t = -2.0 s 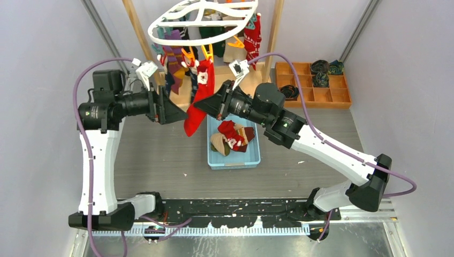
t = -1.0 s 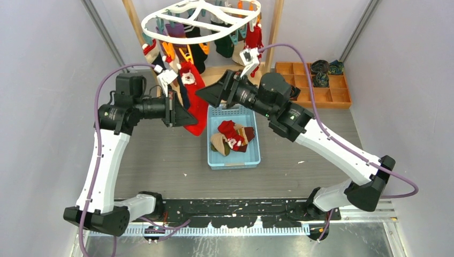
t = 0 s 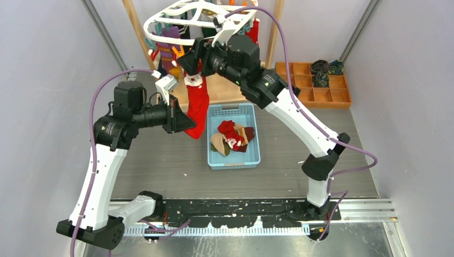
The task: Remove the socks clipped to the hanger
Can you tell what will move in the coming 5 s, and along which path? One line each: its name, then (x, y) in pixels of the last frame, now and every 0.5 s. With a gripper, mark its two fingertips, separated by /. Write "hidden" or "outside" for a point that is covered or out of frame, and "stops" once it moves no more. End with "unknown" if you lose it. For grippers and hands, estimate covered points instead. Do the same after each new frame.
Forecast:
red Santa sock: (196, 102) (195, 107) (194, 124) (194, 132) (195, 131) (205, 127) (225, 129) (236, 129) stops
navy sock with cream cuff: (183, 78) (186, 80) (191, 80) (194, 75) (190, 80) (194, 82) (190, 80) (185, 79) (178, 76) (179, 81) (184, 87)
left gripper: (196, 126)/(195, 124) (197, 127)/(195, 125) (198, 131)/(196, 129) (196, 135)/(195, 133) (197, 134)/(195, 131) (198, 141)/(193, 130) (181, 129)/(177, 122) (173, 123)/(169, 118) (172, 120)/(168, 115) (165, 112)/(160, 107) (165, 112)/(160, 107)
right gripper: (177, 60)/(187, 68) (184, 55)/(190, 60) (186, 63)/(194, 69) (195, 96)/(205, 104) (197, 131)/(206, 133) (208, 125)/(211, 123) (229, 130)/(232, 131) (234, 126)/(241, 128) (211, 112)/(223, 113) (180, 107)/(191, 106) (184, 98)/(190, 100)

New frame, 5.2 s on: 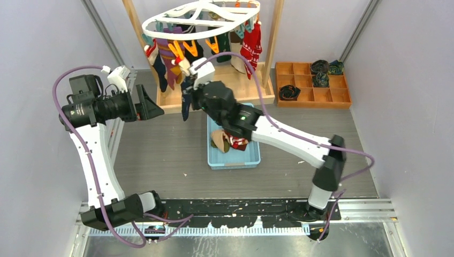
navy sock with cream cuff: (186, 89) (213, 86) (216, 92) (209, 97) (207, 99) (203, 99) (200, 100) (201, 102) (202, 114) (201, 147) (199, 144)
navy sock with cream cuff: (157, 67) (172, 75) (182, 80) (179, 80) (181, 79) (176, 77) (172, 76) (170, 75) (172, 76) (173, 77) (179, 78)
purple striped sock: (167, 59) (173, 67) (172, 74) (171, 71) (173, 72) (172, 69) (172, 65) (173, 63) (173, 65) (172, 66) (173, 70)
left gripper: (165, 112)/(160, 107) (174, 117)/(168, 111) (191, 120)/(184, 114) (200, 116)/(194, 111) (201, 117)/(196, 113) (200, 121)/(197, 117) (199, 123)/(197, 121) (199, 124)/(197, 122) (198, 125)/(197, 123) (196, 128)/(195, 126) (194, 128)/(193, 126)
right gripper: (185, 95)/(189, 97) (214, 91)/(216, 94) (215, 100)/(217, 101) (209, 103)/(211, 101) (207, 103)/(209, 101) (199, 82)/(206, 86) (190, 64)/(201, 72) (181, 52)/(190, 60) (182, 50)/(188, 57) (184, 59)/(194, 68) (204, 116)/(215, 119)

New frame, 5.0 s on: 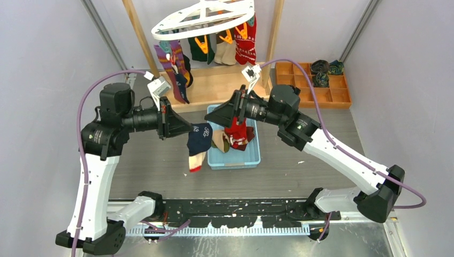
navy sock with cream cuff: (199, 144) (200, 139) (199, 134) (198, 129) (199, 130) (199, 130) (215, 128) (238, 125) stops
navy sock with cream cuff: (179, 78) (179, 78) (175, 76) (171, 75) (171, 75) (171, 75) (172, 75) (172, 75) (171, 75) (172, 75) (177, 78)
left gripper: (194, 128)/(193, 126) (194, 125)/(193, 123) (194, 123)/(192, 121) (194, 122)/(192, 120) (193, 122)/(192, 120) (195, 124)/(191, 118) (186, 118)/(181, 111) (172, 109)/(168, 104) (168, 109)/(164, 104) (161, 105)/(157, 100) (162, 110)/(157, 105)
right gripper: (204, 117)/(215, 120) (205, 124)/(214, 127) (203, 131)/(211, 130) (201, 134)/(208, 127) (203, 131)/(209, 125) (200, 126)/(204, 122) (213, 125)/(218, 125) (222, 119)/(232, 121) (190, 101)/(203, 101) (173, 101)/(183, 101) (178, 95)/(183, 97)

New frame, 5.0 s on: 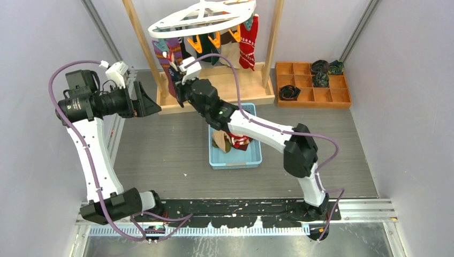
navy sock with cream cuff: (176, 78) (198, 87) (209, 98) (208, 100) (205, 98) (201, 97) (200, 98) (200, 99) (200, 100) (199, 106) (195, 128)
purple striped sock: (170, 66) (178, 74) (186, 78) (186, 78) (185, 78) (179, 76) (178, 76) (179, 76) (180, 77) (181, 78) (184, 77)
white round clip hanger: (202, 17) (211, 15) stops
left gripper: (162, 109)/(157, 104) (170, 116)/(165, 111) (183, 119)/(177, 114) (196, 118)/(190, 113) (201, 121)/(197, 115) (201, 119)/(199, 116) (201, 121)/(199, 119) (201, 123)/(199, 121) (201, 124)/(199, 121) (201, 124)/(199, 122) (199, 127)/(197, 125)
right gripper: (178, 96)/(182, 97) (196, 95)/(199, 97) (204, 104)/(206, 104) (200, 109)/(202, 107) (194, 108)/(196, 106) (197, 101)/(205, 106) (185, 71)/(196, 80) (181, 59)/(191, 68) (181, 56)/(189, 63) (182, 51)/(188, 59) (186, 62)/(197, 74)

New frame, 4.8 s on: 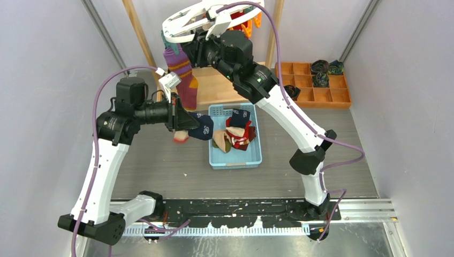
navy sock with cream cuff: (195, 128) (196, 128) (196, 131) (204, 130) (217, 130) (236, 133) (241, 139) stops
left gripper: (200, 126)/(199, 124) (197, 130)/(195, 128) (195, 132)/(194, 130) (196, 134)/(192, 127) (196, 135)/(190, 125) (190, 131)/(184, 124) (179, 123)/(175, 118) (179, 123)/(174, 117) (177, 120)/(172, 115) (171, 115)/(166, 110) (165, 111)/(160, 106)
right gripper: (182, 46)/(191, 58) (194, 88)/(206, 98) (197, 124)/(206, 126) (206, 120)/(210, 120) (217, 117)/(219, 117) (233, 123)/(235, 125) (240, 129)/(244, 132) (241, 125)/(248, 129) (232, 126)/(240, 129) (209, 96)/(223, 101) (188, 90)/(197, 95)

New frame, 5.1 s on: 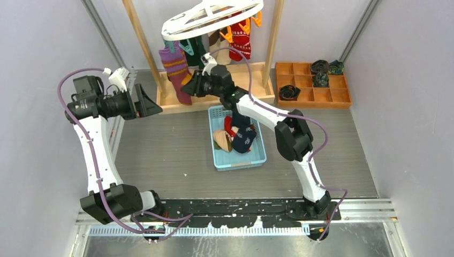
purple striped sock: (178, 73) (189, 79) (202, 87) (205, 94) (197, 101) (194, 99) (190, 90) (192, 95) (193, 95) (192, 97) (194, 114)
left gripper: (163, 110)/(158, 105) (165, 111)/(160, 106) (189, 113)/(183, 107) (202, 106)/(196, 100) (202, 103)/(197, 98) (197, 95)/(196, 93) (196, 96)/(194, 94) (197, 98)/(196, 96) (198, 100)/(196, 97) (198, 103)/(196, 100) (198, 107)/(196, 105)
right gripper: (182, 89)/(189, 93) (194, 93)/(196, 94) (212, 108)/(214, 106) (209, 120)/(211, 118) (195, 129)/(199, 128) (194, 124)/(203, 128) (186, 84)/(196, 93) (179, 56)/(188, 64) (180, 49)/(187, 56) (182, 51)/(187, 57) (185, 49)/(193, 62)

